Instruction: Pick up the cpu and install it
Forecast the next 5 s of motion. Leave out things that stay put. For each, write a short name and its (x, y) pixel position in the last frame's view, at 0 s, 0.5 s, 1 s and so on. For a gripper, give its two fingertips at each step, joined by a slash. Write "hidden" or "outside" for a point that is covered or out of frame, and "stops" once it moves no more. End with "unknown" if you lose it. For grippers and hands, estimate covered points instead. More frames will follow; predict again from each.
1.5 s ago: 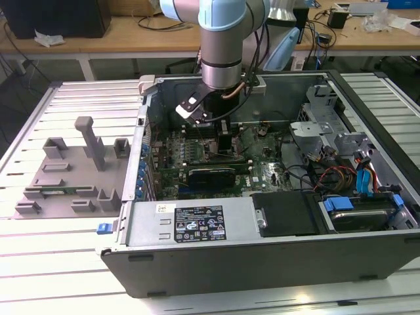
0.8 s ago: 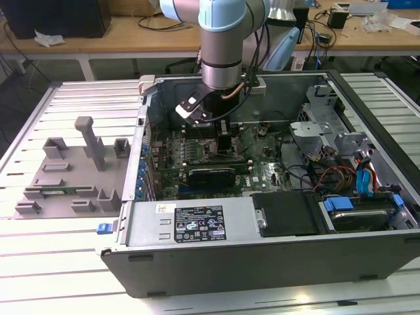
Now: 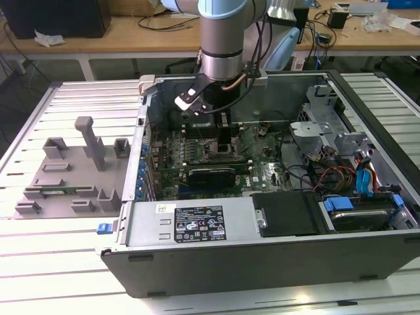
gripper: (223, 151)/(220, 137) (222, 142)/(222, 142) (222, 142)/(222, 142) (222, 143)/(222, 143) (221, 145)/(221, 145) (221, 148)/(221, 148) (221, 149)/(221, 149) (221, 148)/(221, 148) (222, 143)/(222, 143) (222, 138)/(222, 138) (222, 134)/(222, 134)

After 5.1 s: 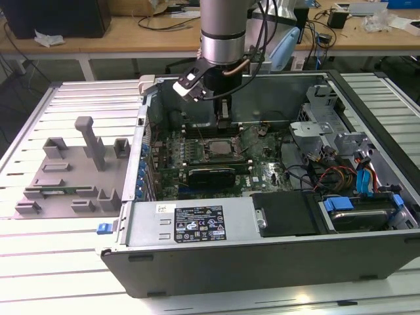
gripper: (222, 134)/(222, 134) (222, 134)/(222, 134) (222, 134)/(222, 134) (222, 133)/(222, 133) (222, 129)/(222, 129) (222, 128)/(222, 128) (223, 128)/(223, 128) (227, 128)/(227, 128) (234, 128)/(234, 128) (243, 128)/(243, 128) (252, 128)/(252, 127)

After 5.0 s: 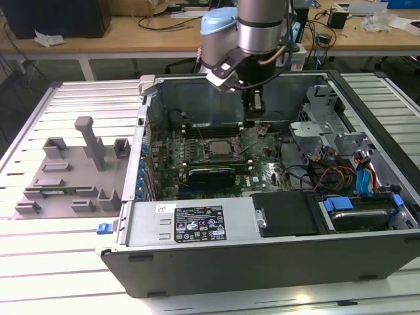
metal socket load plate: (247, 140) (247, 140) (247, 140) (247, 140) (246, 139) (245, 139) (243, 138) (242, 138) (237, 140) (230, 143) (223, 147)
gripper: (252, 128)/(252, 127) (261, 127)/(261, 127) (265, 129)/(265, 129) (265, 132)/(265, 132) (264, 135)/(264, 135) (263, 135)/(263, 135) (257, 135)/(257, 135) (252, 135)/(252, 135) (246, 135)/(246, 135) (242, 135)/(242, 135) (242, 135)/(242, 135)

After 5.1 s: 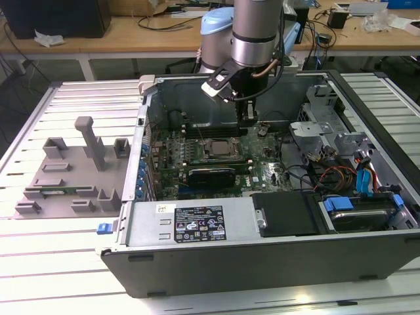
gripper: (242, 135)/(242, 135) (240, 135)/(240, 135) (234, 137)/(234, 137) (229, 139)/(229, 139) stops

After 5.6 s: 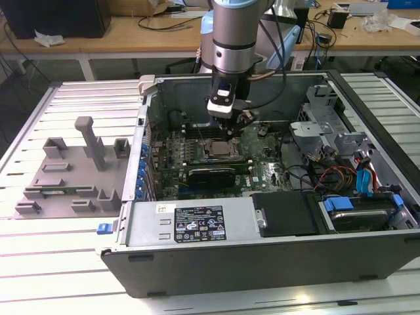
gripper: (227, 140)/(227, 140) (228, 140)/(228, 140) (228, 140)/(228, 140) (228, 140)/(228, 140) (229, 140)/(228, 140) (229, 140)/(228, 140) (229, 141)/(228, 141) (226, 143)/(225, 143) (224, 144)/(224, 144) (220, 146)/(219, 146) (217, 147)/(217, 147)

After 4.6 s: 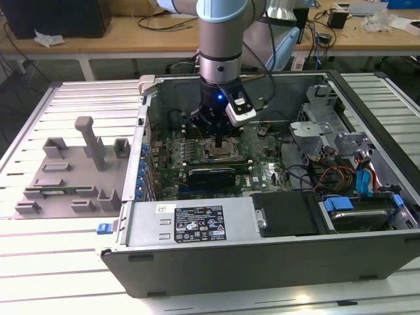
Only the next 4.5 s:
gripper: (219, 146)/(219, 146) (215, 147)/(215, 147) (209, 149)/(209, 149) (208, 150)/(207, 150) (207, 150)/(207, 150) (207, 151)/(207, 151) (207, 151)/(207, 151) (207, 150)/(207, 150) (208, 145)/(207, 145) (208, 142)/(207, 142)

